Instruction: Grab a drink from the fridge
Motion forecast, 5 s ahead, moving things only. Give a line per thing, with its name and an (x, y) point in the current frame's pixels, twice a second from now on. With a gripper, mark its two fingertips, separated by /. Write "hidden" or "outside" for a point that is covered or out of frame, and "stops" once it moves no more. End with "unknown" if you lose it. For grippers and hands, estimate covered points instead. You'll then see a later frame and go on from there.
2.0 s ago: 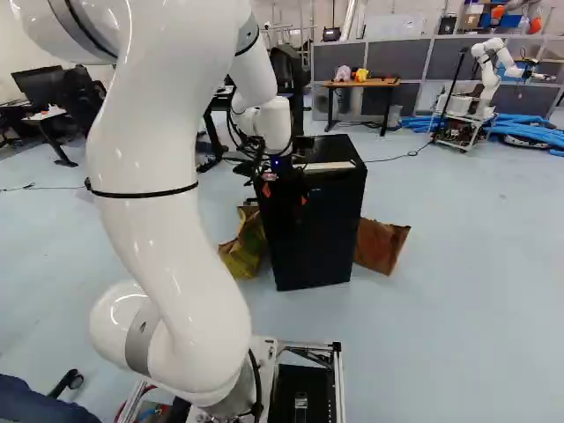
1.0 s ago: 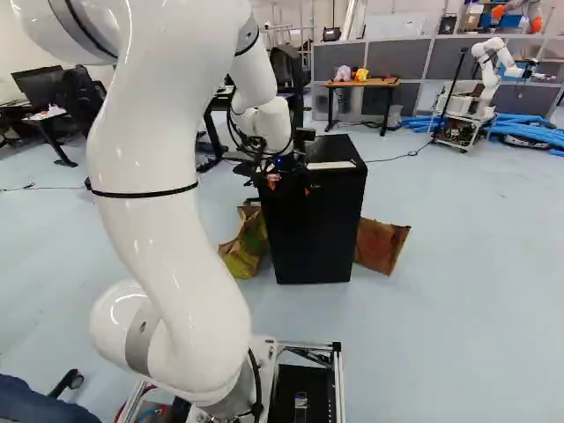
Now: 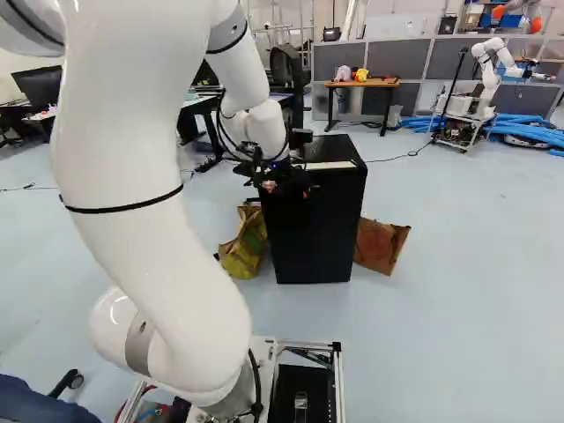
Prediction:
robot gripper: (271, 189)/(306, 196) (270, 181)/(306, 188) (267, 158)/(300, 162) (265, 150)/(297, 154) (261, 148)/(293, 151) (260, 149)/(291, 151) (259, 150)/(291, 152) (260, 150)/(290, 152) (262, 147)/(291, 148) (264, 144)/(291, 146) (264, 142)/(291, 144)

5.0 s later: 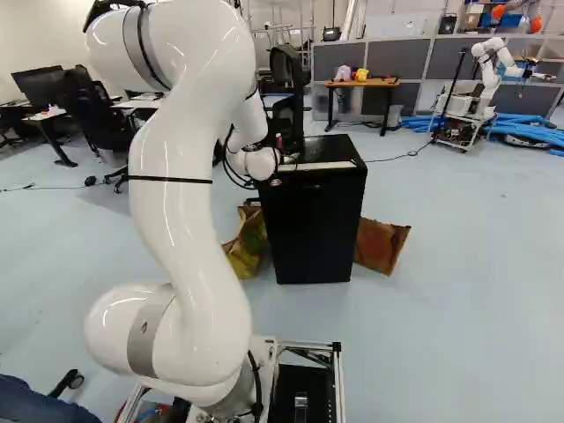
red soda can: (276, 142) (276, 142) (278, 142) (279, 140) (280, 134) (279, 130) (278, 130) (275, 133) (270, 141) (264, 152) (258, 166)
robot gripper: (264, 142)/(291, 144) (266, 142)/(289, 144) (271, 142)/(285, 143) (273, 140)/(286, 141) (274, 135)/(286, 136) (273, 130)/(285, 131) (272, 131)/(285, 132) (269, 135)/(282, 136) (263, 143)/(277, 144) (256, 154)/(272, 155) (250, 168)/(268, 169)

